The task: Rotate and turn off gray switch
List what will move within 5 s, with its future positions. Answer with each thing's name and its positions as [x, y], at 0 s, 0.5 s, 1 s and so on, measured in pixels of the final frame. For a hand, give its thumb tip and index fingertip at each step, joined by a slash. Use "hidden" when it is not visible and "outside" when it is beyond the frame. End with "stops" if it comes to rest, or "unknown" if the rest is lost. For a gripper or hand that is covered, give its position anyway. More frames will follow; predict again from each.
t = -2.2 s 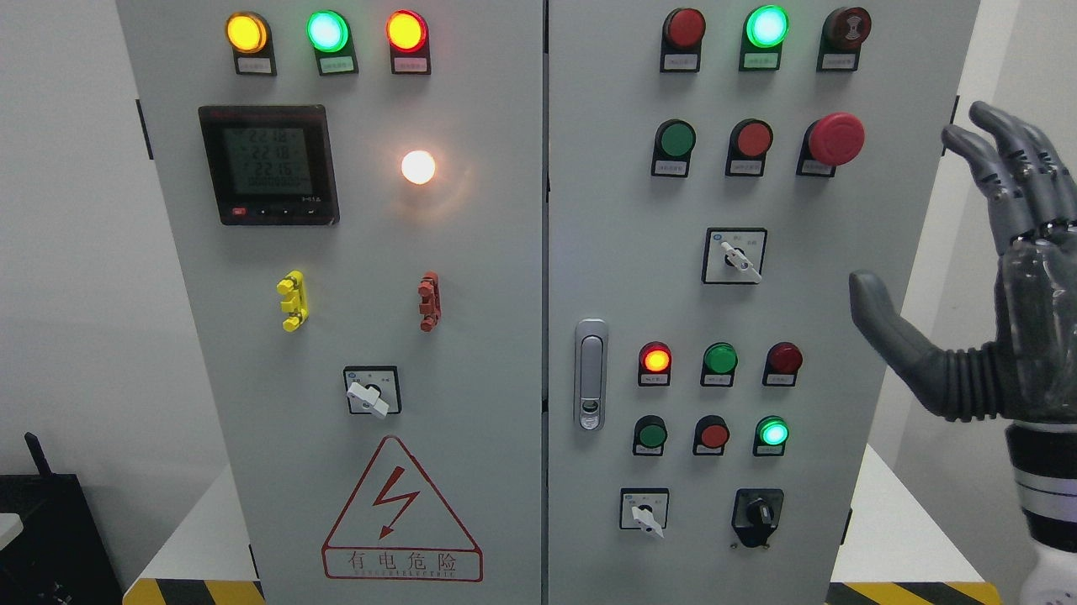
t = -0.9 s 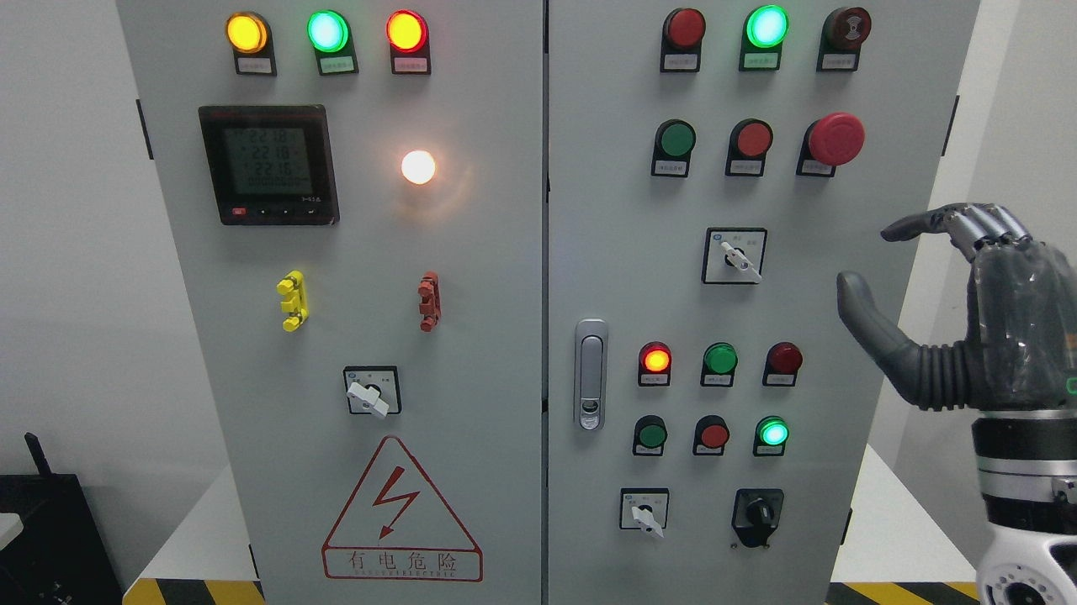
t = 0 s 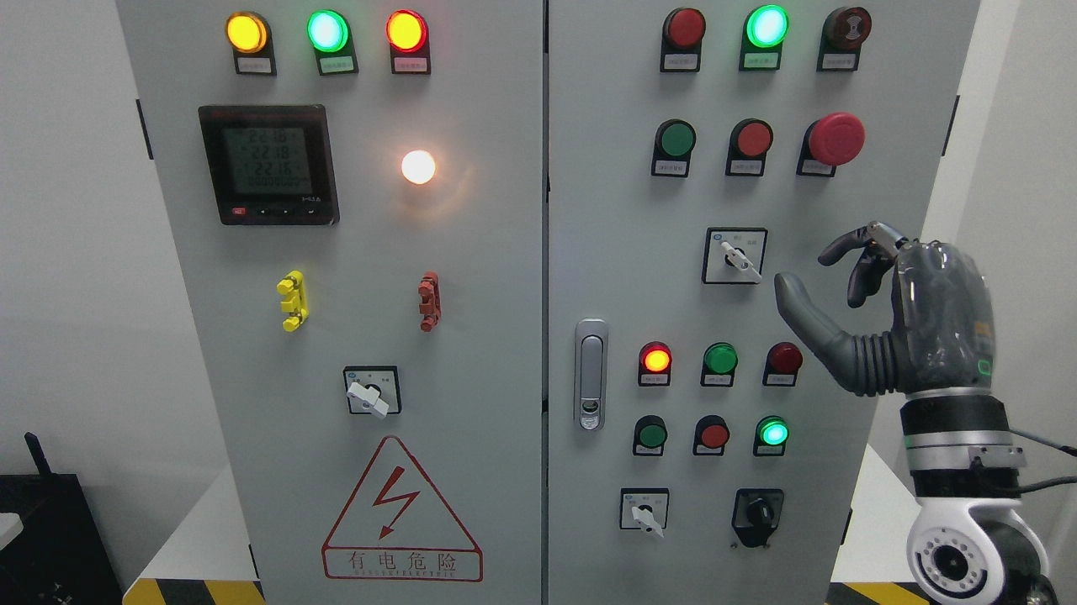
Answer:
gray robot hand: [783, 277]/[821, 261] [761, 274]/[798, 268] [744, 268]/[781, 269] [734, 265]/[771, 268] [727, 267]/[766, 268] [721, 267]/[762, 267] [717, 265]/[756, 267] stops

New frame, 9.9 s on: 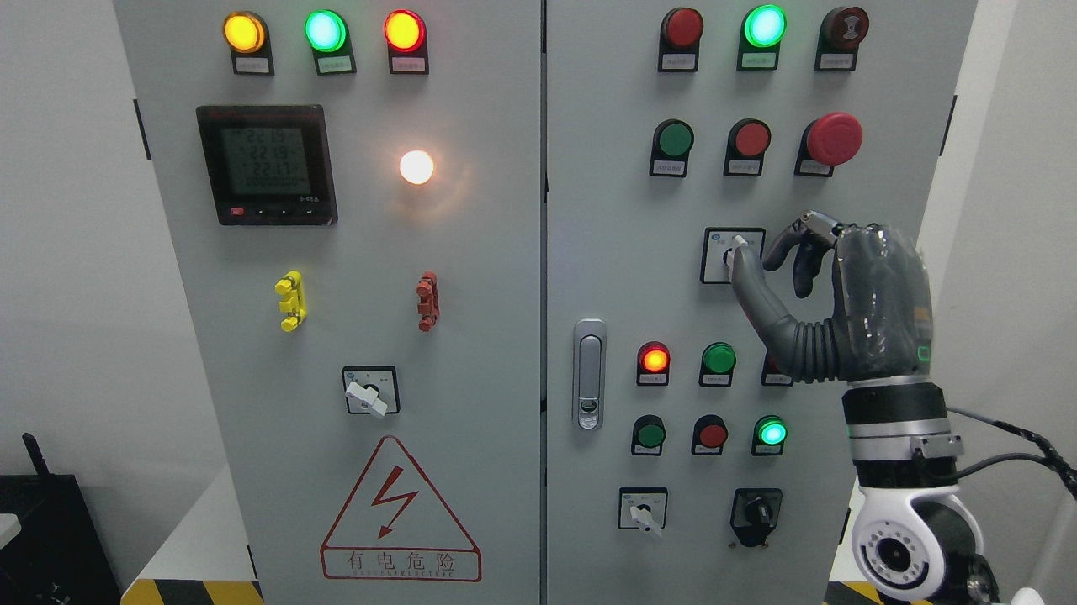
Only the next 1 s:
gray robot hand: [740, 247]/[766, 266] [760, 302]/[782, 260] [776, 331]/[811, 249]

